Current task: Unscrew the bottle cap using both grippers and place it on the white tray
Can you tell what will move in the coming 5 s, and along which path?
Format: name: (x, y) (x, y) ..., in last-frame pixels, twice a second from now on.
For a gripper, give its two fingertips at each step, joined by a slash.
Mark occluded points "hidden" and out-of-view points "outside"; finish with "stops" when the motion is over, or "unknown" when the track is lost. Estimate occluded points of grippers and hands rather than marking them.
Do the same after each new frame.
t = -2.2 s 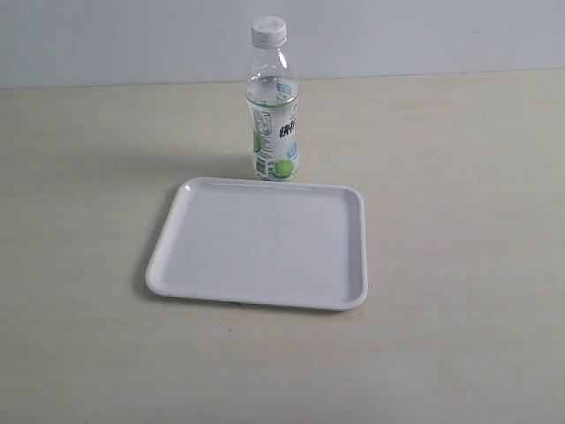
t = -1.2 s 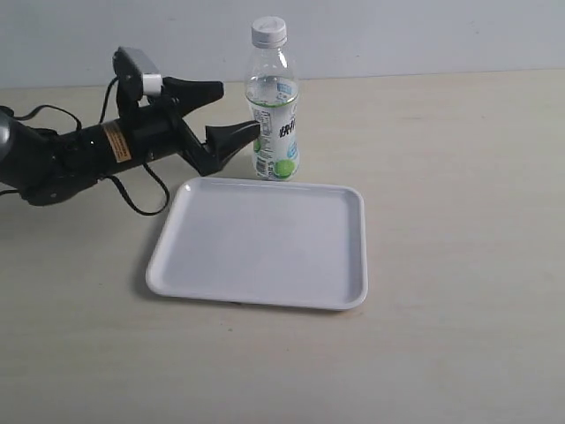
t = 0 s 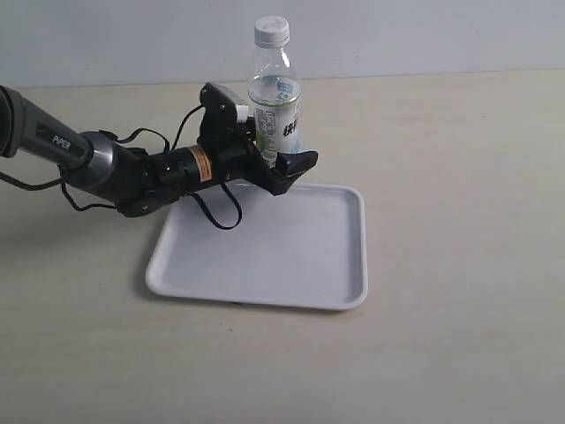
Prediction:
white bottle cap: (272, 29) (273, 30) (275, 32) (279, 34) (283, 36) (288, 38) (294, 41) (294, 41) (294, 41) (293, 40) (289, 39)
robot's left gripper: (286, 121)/(324, 152) (288, 130)/(316, 154) (288, 130)/(316, 156) (285, 130)/(311, 159) (286, 131)/(312, 161) (290, 133)/(313, 166) stops
robot's right gripper: outside outside outside outside outside (300, 6)/outside (269, 46)/(312, 28) (268, 68)/(309, 50) (270, 55)/(308, 40) (273, 54)/(306, 41) (274, 57)/(299, 35)

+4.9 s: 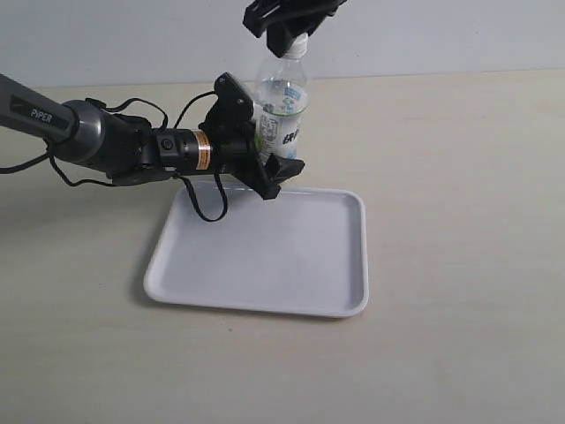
robot's right gripper: (273, 56)/(300, 36) (281, 60)/(293, 30) (282, 40)/(282, 39) (268, 27)/outside (272, 36)/(318, 16) (270, 45)/(313, 28) (269, 51)/(312, 34) (271, 57)/(309, 42) (272, 53)/(310, 38) (274, 52)/(306, 39) (272, 58)/(295, 35)

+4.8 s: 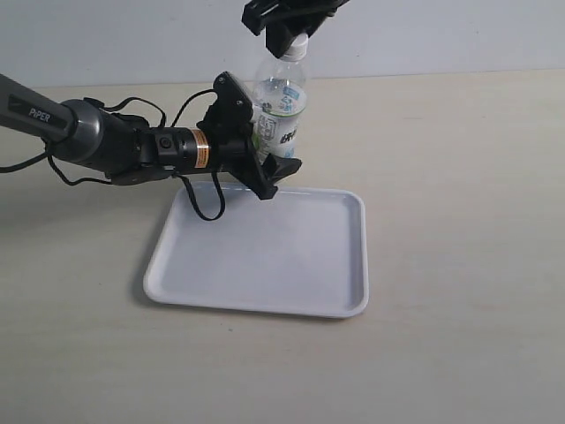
robot's right gripper: (270, 56)/(297, 37) (277, 61)/(290, 32) (284, 63)/(280, 29) (269, 44)/(269, 43) (275, 18)/outside (263, 20)/(306, 1) (265, 43)/(309, 25) (269, 46)/(313, 26) (269, 59)/(306, 42) (274, 58)/(304, 43) (282, 64)/(296, 36)

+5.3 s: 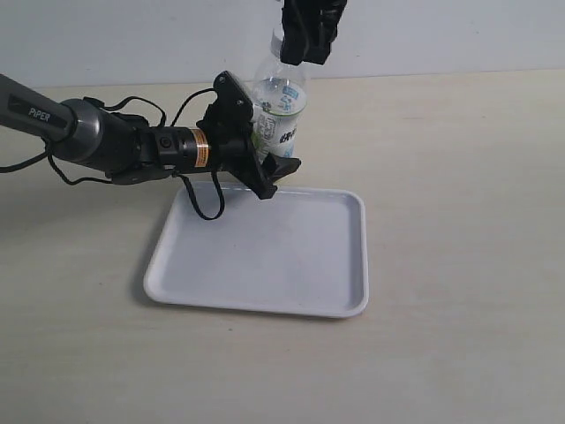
white bottle cap: (290, 39) (290, 38) (288, 37) (288, 36) (288, 34) (288, 34) (288, 34) (287, 34) (287, 34) (286, 34) (296, 29)
robot's right gripper: (289, 66)/(290, 33) (301, 65)/(276, 33) (304, 60)/(271, 34) (309, 65)/(264, 30) (293, 58)/outside (257, 43)/(305, 16) (268, 70)/(317, 44) (261, 63)/(311, 40) (271, 51)/(302, 38) (275, 54)/(300, 32) (294, 59)/(286, 25)

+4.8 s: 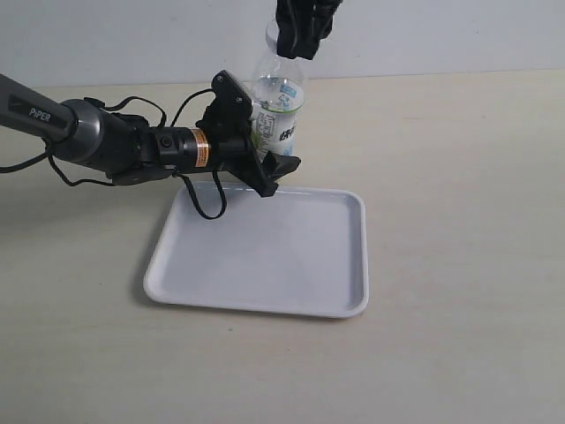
clear bottle with lime label: (277, 107) (290, 101) (267, 101) (243, 101) (242, 102) (242, 102) (242, 102) (244, 102) (250, 105) stops
white bottle cap: (283, 34) (314, 22) (311, 48) (307, 74) (311, 196) (304, 216) (303, 228) stops
robot's left gripper: (283, 130)/(308, 162) (283, 130)/(309, 159) (282, 129)/(311, 154) (254, 121)/(283, 143) (259, 124)/(287, 147) (259, 124)/(287, 148) (260, 124)/(287, 148) (260, 124)/(288, 147) (262, 123)/(297, 159) (230, 148)/(253, 179) (190, 131)/(190, 131)
robot's right gripper: (286, 59)/(290, 27) (338, 41)/(313, 13) outside (292, 39)/(318, 16) (295, 214)/(318, 196) (287, 236)/(310, 219) (287, 246)/(310, 230) (271, 212)/(315, 183) (269, 174)/(317, 144) (274, 119)/(324, 89) (327, 70)/(330, 68)

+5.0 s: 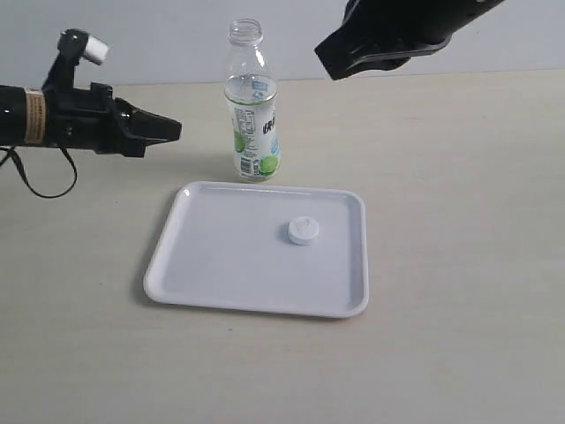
robot's left gripper: (190, 131)/(190, 131) (49, 43)/(50, 43) outside outside outside outside outside outside stops
robot's right gripper: (327, 70)/(330, 68) (428, 8)/(429, 8) (494, 28)/(495, 28) (491, 40)/(492, 40) (491, 40)/(492, 40) (491, 41)/(491, 41) (491, 41)/(491, 41) (491, 41)/(491, 41) outside outside outside

